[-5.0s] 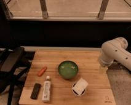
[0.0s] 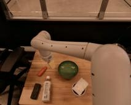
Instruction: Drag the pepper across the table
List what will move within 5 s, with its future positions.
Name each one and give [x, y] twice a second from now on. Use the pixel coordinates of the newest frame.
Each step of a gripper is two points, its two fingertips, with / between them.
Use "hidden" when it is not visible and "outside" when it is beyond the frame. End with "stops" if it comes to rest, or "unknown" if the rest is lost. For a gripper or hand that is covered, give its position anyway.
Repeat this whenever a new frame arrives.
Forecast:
robot's right gripper: [54, 70]/[46, 62] [51, 69]/[43, 63] [51, 69]/[43, 63] [51, 70]/[42, 64] [49, 70]/[40, 65] [47, 70]/[38, 65] [45, 70]/[36, 65] [44, 71]/[36, 67] [44, 72]/[36, 68] [44, 73]/[36, 69] [44, 74]/[36, 69]

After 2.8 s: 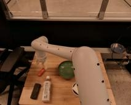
red pepper: [42, 71] [42, 71] [42, 71] [42, 71] [42, 71] [42, 71] [42, 71] [43, 70] [45, 69] [46, 68] [48, 68]
robot's right gripper: [46, 70]/[37, 65] [46, 71]/[37, 66] [44, 71]/[35, 67] [45, 74]/[36, 69] [44, 74]/[36, 69] [44, 74]/[37, 69] [44, 73]/[37, 70] [43, 72]/[39, 70] [45, 70]/[43, 68] [48, 70]/[46, 68] [51, 69]/[49, 68]

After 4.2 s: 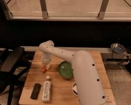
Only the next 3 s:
red pepper: [45, 69] [47, 68] [49, 68] [53, 67] [57, 66] [60, 66] [64, 65]
green bowl: [68, 70] [68, 70] [68, 70] [69, 70] [71, 71] [74, 71] [77, 72]
robot's right gripper: [47, 69]/[45, 68] [48, 70]/[46, 68] [51, 69]/[49, 68] [54, 69]/[52, 67] [58, 69]/[56, 67] [62, 68]/[60, 67] [64, 68]/[62, 66]

